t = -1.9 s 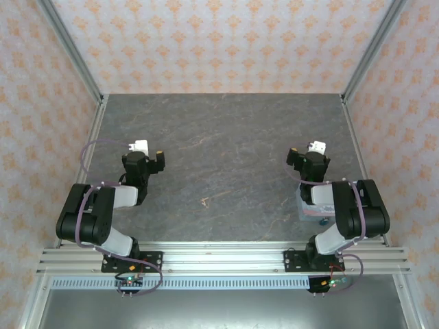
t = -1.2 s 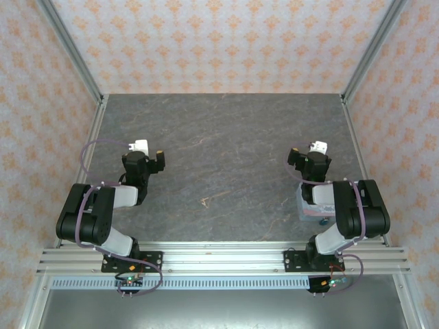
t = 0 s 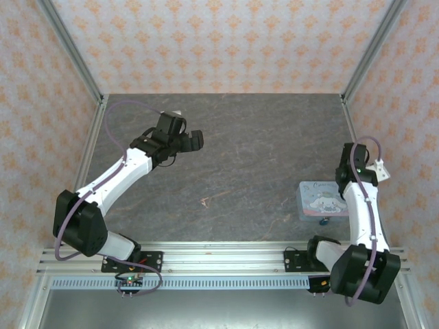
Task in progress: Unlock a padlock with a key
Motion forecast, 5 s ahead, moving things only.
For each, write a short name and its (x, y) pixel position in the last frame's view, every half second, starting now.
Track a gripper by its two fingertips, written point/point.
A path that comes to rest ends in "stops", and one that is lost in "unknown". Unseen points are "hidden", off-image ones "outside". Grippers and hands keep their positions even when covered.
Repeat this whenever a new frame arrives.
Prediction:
light blue cartoon tin box: (323, 200) (323, 200) (291, 194) (284, 194) (278, 194) (274, 192) (257, 182) (243, 174) (239, 170) stops
small teal padlock: (324, 221) (324, 221) (298, 213) (290, 213) (284, 213) (280, 211) (260, 201) (242, 192) (240, 187) stops
robot's left gripper: (175, 140)/(200, 139) (177, 141)/(202, 140) (178, 141)/(202, 139) (202, 163)/(225, 161) (236, 194)/(259, 193) (254, 196)/(275, 191) (245, 184)/(265, 176) (221, 164)/(240, 155) (217, 163)/(237, 155) (218, 158)/(238, 149) (198, 145)/(217, 134)
robot's right gripper: (344, 173)/(363, 194) (337, 184)/(353, 206) (309, 173)/(321, 189) (297, 173)/(312, 188) (290, 172)/(304, 185) (289, 172)/(300, 181) (279, 168)/(287, 176) (252, 158)/(260, 166) (247, 150)/(257, 161) (251, 146)/(263, 161) (276, 138)/(291, 152)

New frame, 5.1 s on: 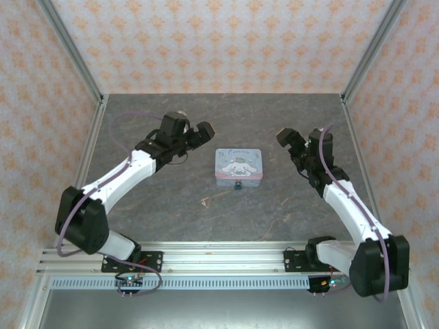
robot's left gripper: (194, 143)/(213, 133) (168, 152)/(189, 142) (140, 161)/(158, 144) (140, 170)/(156, 152) (136, 173)/(151, 154) (137, 173)/(151, 154) (138, 174)/(153, 155) (141, 175)/(155, 156) (153, 178)/(168, 160) (172, 182)/(188, 167) (187, 180)/(204, 167)
robot's right gripper: (276, 137)/(291, 149) (234, 168)/(247, 172) (204, 190)/(217, 191) (192, 198)/(206, 198) (194, 203)/(207, 202) (197, 204)/(206, 203) (200, 203)/(201, 203) (202, 203)/(202, 203) (209, 208)/(209, 208) (216, 197)/(216, 197) (225, 187)/(225, 187)

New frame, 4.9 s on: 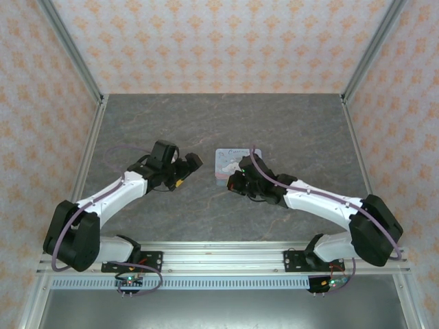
robot's left gripper: (185, 179)/(202, 166) (185, 179)/(203, 166) (184, 179)/(201, 166) (183, 179)/(201, 166) (177, 179)/(194, 165) (171, 177)/(188, 162) (170, 177)/(187, 162) (170, 177)/(187, 162) (167, 180)/(184, 165) (169, 183)/(187, 169) (170, 183)/(187, 168)
robot's right gripper: (226, 185)/(226, 185) (220, 206)/(220, 206) (213, 209)/(215, 208) (213, 206)/(223, 204) (213, 210)/(225, 208) (209, 211)/(220, 209) (213, 211)/(219, 210) (216, 210)/(216, 210) (219, 210)/(219, 210) (217, 211)/(224, 211) (212, 215)/(221, 213)

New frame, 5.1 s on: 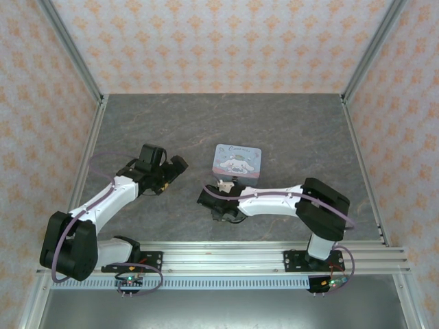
robot's left gripper: (170, 183)/(187, 168) (170, 183)/(187, 168) (170, 182)/(187, 167) (171, 181)/(188, 167) (180, 186)/(196, 171) (187, 189)/(203, 174) stops
robot's right gripper: (216, 216)/(225, 214) (218, 215)/(227, 213) (220, 213)/(223, 212) (222, 211)/(222, 211) (229, 214)/(229, 214) (223, 207)/(223, 207) (225, 213)/(225, 213) (221, 214)/(230, 213) (231, 212)/(243, 210) (237, 216)/(250, 211) (238, 218)/(249, 213)

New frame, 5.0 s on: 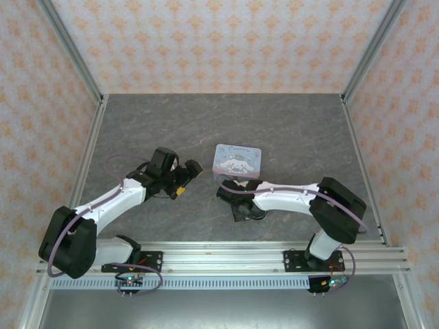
robot's left gripper: (187, 188)/(203, 173) (186, 188)/(202, 173) (186, 188)/(202, 173) (186, 188)/(202, 173) (186, 188)/(203, 173) (187, 188)/(203, 174) (187, 189)/(203, 174) (187, 189)/(203, 174) (191, 192)/(208, 178) (202, 202)/(220, 190) (214, 201)/(231, 192)
robot's right gripper: (238, 218)/(249, 213) (237, 217)/(247, 212) (230, 211)/(240, 207) (230, 211)/(240, 208) (233, 212)/(241, 209) (234, 214)/(242, 210) (235, 213)/(239, 211) (237, 212)/(237, 212) stops

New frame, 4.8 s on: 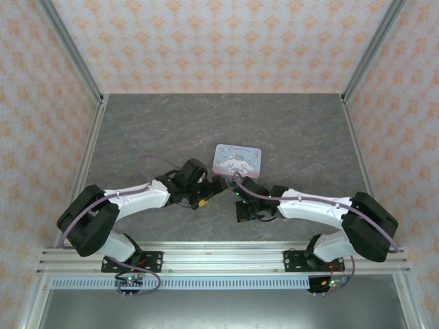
robot's left gripper: (210, 201)/(228, 191) (220, 200)/(231, 193) (227, 200)/(236, 195) (231, 201)/(236, 198) (233, 200)/(236, 199) (235, 199)/(235, 199) (238, 198)/(238, 198) (235, 193)/(236, 193) (202, 183)/(218, 174) (195, 187)/(211, 178) (194, 186)/(210, 176)
robot's right gripper: (238, 216)/(238, 216) (235, 213)/(235, 213) (233, 210)/(233, 210) (233, 208)/(233, 208) (233, 207)/(233, 207) (233, 207)/(233, 207) (236, 198)/(240, 198) (239, 200)/(248, 200) (232, 205)/(242, 204) (232, 207)/(243, 207) (233, 211)/(238, 210)

